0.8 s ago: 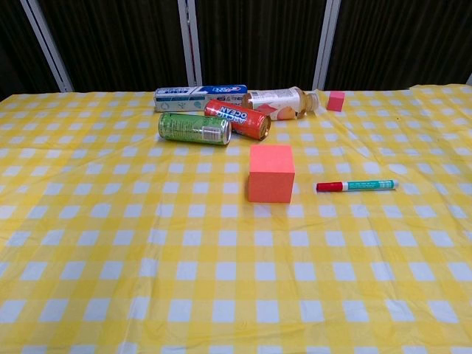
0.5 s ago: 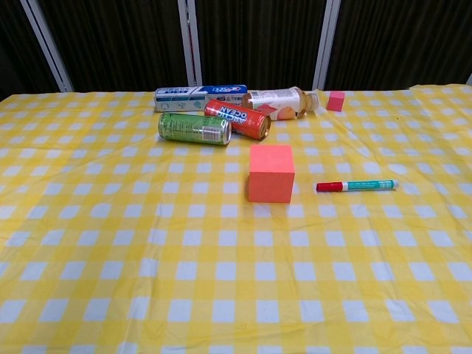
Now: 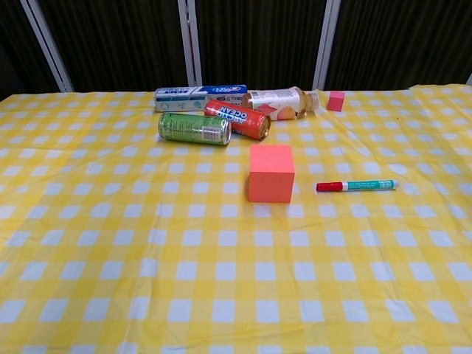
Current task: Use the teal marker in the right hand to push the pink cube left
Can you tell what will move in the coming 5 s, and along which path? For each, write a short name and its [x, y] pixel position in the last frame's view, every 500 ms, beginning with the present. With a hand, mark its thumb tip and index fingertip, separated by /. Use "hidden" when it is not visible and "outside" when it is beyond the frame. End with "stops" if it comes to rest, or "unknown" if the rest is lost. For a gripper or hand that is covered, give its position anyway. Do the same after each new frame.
teal marker with red cap: [357, 186] [357, 186] [357, 186] [357, 186] [357, 186] [356, 186] [355, 175] [367, 150] [343, 165] [311, 177] [305, 181]
large pink cube: [271, 173] [271, 173] [271, 173] [271, 173] [271, 173] [271, 173] [271, 173] [271, 173] [271, 173] [247, 177] [230, 180]
five-fingered robot hand: outside [471, 127]/[451, 88] [422, 147]/[406, 113] [379, 166]/[366, 138] [363, 183]/[354, 162] [355, 191]/[352, 177] [352, 181]/[353, 169] [363, 157]/[365, 145] [340, 171]/[342, 159] [309, 183]/[311, 171] [303, 187]/[305, 176]

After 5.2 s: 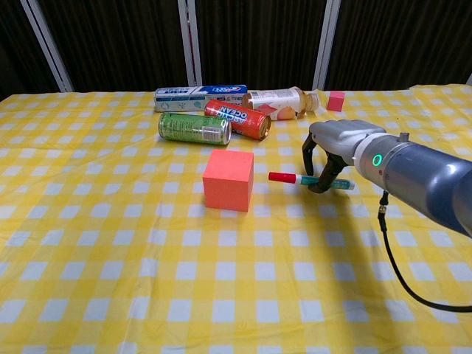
teal marker with red cap: [311, 181] [291, 185] [263, 184] [280, 184] [273, 184] [233, 187] [217, 182] [245, 174] [317, 160] [367, 161] [375, 172]
large pink cube: [229, 180] [222, 180] [197, 179] [195, 179] [195, 179] [174, 178] [163, 175] stops
five-fingered robot hand: [309, 187]/[310, 176] [290, 192]/[291, 179] [262, 191]/[263, 178] [279, 191]/[280, 178] [271, 192]/[272, 179] [233, 195]/[233, 181] [217, 190]/[217, 176] [245, 182]/[245, 168] [316, 168]/[315, 154] [369, 167]/[364, 148] [386, 173]/[369, 138]

